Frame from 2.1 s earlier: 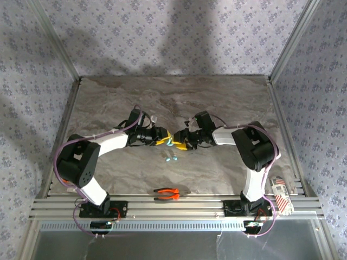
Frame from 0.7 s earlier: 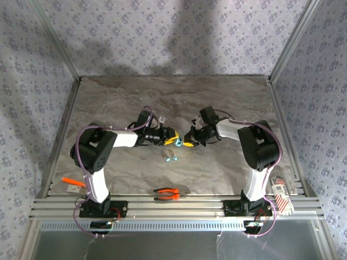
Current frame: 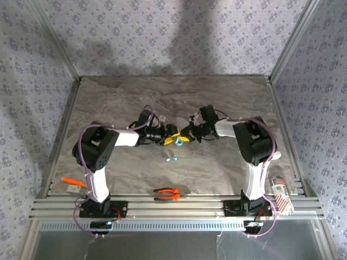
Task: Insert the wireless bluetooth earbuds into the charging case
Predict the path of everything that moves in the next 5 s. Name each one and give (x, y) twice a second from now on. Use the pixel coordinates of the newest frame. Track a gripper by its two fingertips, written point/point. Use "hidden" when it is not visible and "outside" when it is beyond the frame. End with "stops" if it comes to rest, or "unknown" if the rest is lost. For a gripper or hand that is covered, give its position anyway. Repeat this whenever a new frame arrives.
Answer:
robot's left gripper: (174, 139)/(180, 133) (174, 140)/(182, 132) (168, 139)/(177, 130) (165, 138)/(175, 129) (154, 144)/(165, 136) (150, 149)/(162, 142) (150, 150)/(162, 142) (147, 153)/(160, 145) (141, 158)/(155, 150) stops
robot's right gripper: (178, 137)/(179, 138) (175, 139)/(176, 139) (178, 139)/(178, 139) (176, 138)/(176, 139) (183, 119)/(185, 119) (180, 132)/(182, 133) (183, 138)/(184, 138) (186, 142)/(190, 142) (176, 157)/(184, 153) (176, 158)/(185, 152) (186, 147)/(194, 146)

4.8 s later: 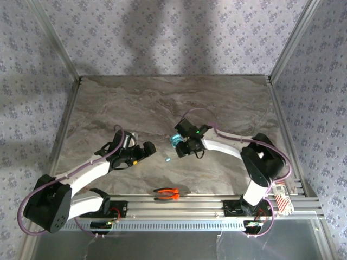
light blue earbud: hidden (178, 149) (176, 149) hidden hidden hidden hidden hidden hidden hidden (192, 158)
robot's left gripper: (141, 158)/(155, 150) (144, 155)/(157, 148) stops
robot's right gripper: (181, 152)/(191, 149) (187, 146)/(189, 146) (179, 147)/(181, 146) (175, 151)/(177, 151) (174, 148)/(180, 146) (171, 152)/(176, 149) (173, 151)/(176, 149) (182, 156)/(183, 156) (193, 156)/(196, 154) (188, 157)/(196, 153) (196, 152)/(196, 152)

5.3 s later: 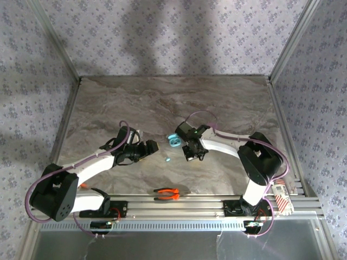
light blue earbud: hidden hidden hidden (187, 160) hidden hidden hidden hidden hidden hidden (203, 157)
robot's right gripper: (194, 155)/(194, 155) (187, 156)/(187, 156) (185, 156)/(186, 155) (183, 157)/(184, 157) (185, 165)/(185, 164) (188, 161)/(192, 159) (185, 159)/(196, 157) (186, 160)/(194, 159) (195, 162)/(198, 162) (200, 160)/(205, 161) (206, 156)/(210, 159)

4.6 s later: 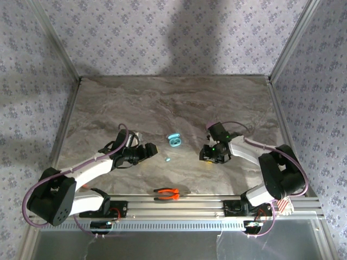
light blue earbud: hidden (203, 157) (203, 157) (203, 157) (203, 157) (203, 157) (203, 157) (198, 155) (193, 153) (188, 151) (181, 148)
robot's right gripper: (201, 159)/(206, 160) (206, 156)/(211, 158) (200, 152)/(206, 152) (200, 153)/(205, 152) (199, 154)/(204, 152) (199, 155)/(204, 153) (200, 157)/(205, 155) (202, 156)/(203, 155) (197, 153)/(198, 153) (186, 148)/(187, 148) (179, 144)/(180, 145)

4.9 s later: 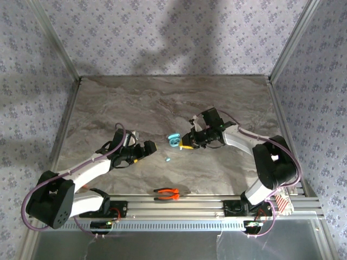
light blue charging case: (175, 140) (175, 140) (175, 140) (175, 140) (175, 140) (175, 140) (177, 140) (180, 139) stops
light blue earbud: (181, 148) hidden hidden hidden hidden hidden hidden hidden (183, 141) stops
robot's left gripper: (142, 156)/(155, 149) (141, 156)/(154, 149) (140, 156)/(153, 148) (140, 156)/(153, 148) (140, 156)/(153, 148) (139, 156)/(153, 148) (139, 156)/(153, 148) (139, 156)/(153, 148) (139, 156)/(153, 148) (139, 155)/(152, 148) (149, 160)/(163, 157)
robot's right gripper: (180, 145)/(181, 145) (174, 144)/(175, 145) (172, 140)/(173, 140) (171, 140)/(172, 141) (171, 140)/(173, 140) (171, 140)/(174, 140) (173, 139)/(176, 140) (176, 139)/(179, 140) (179, 139)/(184, 140) (180, 131)/(186, 132) (194, 140)/(209, 141)

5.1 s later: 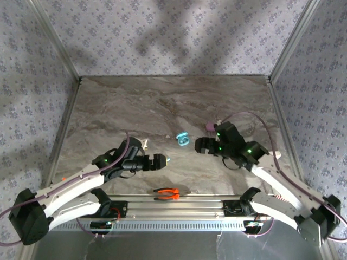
robot's left gripper: (150, 163)/(165, 161) (147, 162)/(163, 159) (155, 151)/(158, 150) (165, 153)/(165, 153) (165, 159)/(165, 158) (163, 162)/(163, 162) (151, 155)/(153, 154) (145, 156)/(148, 155) stops
robot's right gripper: (198, 145)/(215, 147) (205, 156)/(220, 162) (199, 154)/(208, 158) (197, 154)/(206, 157) (197, 155)/(206, 157) (194, 157)/(203, 159) (178, 156)/(186, 156) (170, 156)/(176, 157) (167, 158)/(172, 158) stops

